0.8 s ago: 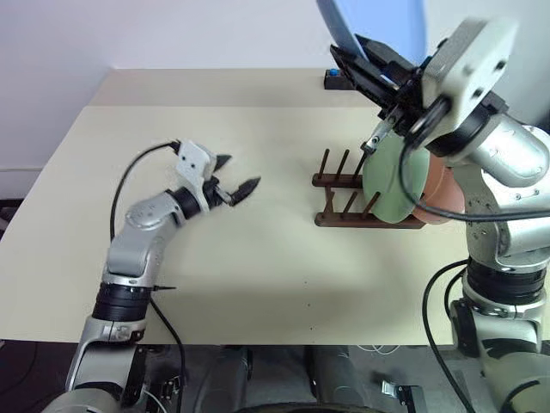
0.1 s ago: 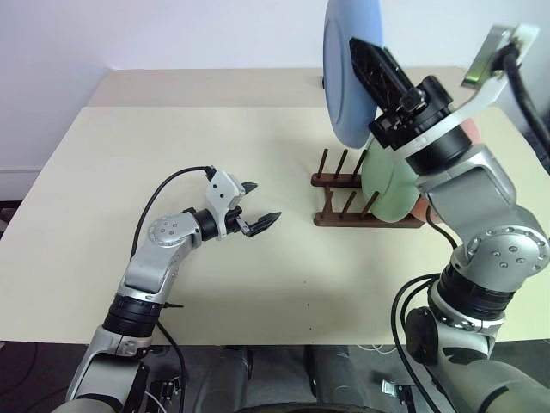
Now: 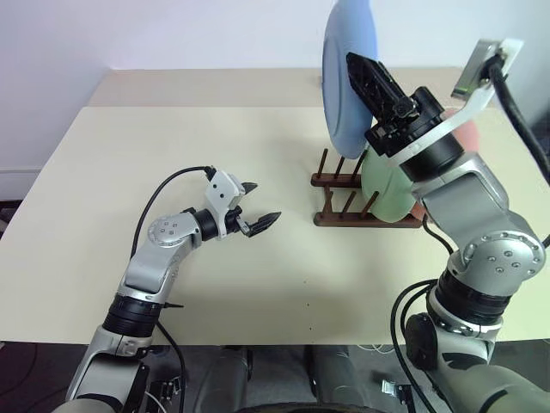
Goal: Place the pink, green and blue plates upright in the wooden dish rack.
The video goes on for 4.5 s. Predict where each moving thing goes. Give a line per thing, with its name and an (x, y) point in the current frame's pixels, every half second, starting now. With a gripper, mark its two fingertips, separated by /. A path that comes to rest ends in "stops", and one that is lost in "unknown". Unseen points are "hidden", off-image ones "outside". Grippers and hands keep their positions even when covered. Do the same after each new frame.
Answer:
blue plate: (351, 77) (351, 103) (350, 123) (349, 140) (348, 158) (347, 163) stops
left gripper: (258, 185)/(282, 213) (259, 183)/(283, 211) (261, 184)/(284, 213) (264, 186)/(286, 217) (266, 187)/(288, 218) (268, 187)/(289, 219) (269, 187)/(289, 220) (271, 186)/(290, 219) (269, 192)/(289, 224) (267, 195)/(288, 227)
right gripper: (346, 54)/(352, 53) (348, 78)/(354, 78) (349, 98)/(354, 97) (346, 113)/(352, 112) (342, 123)/(348, 122) (339, 131)/(345, 130) outside (516, 152)/(522, 148) (490, 159)/(497, 154) (492, 166)/(498, 162)

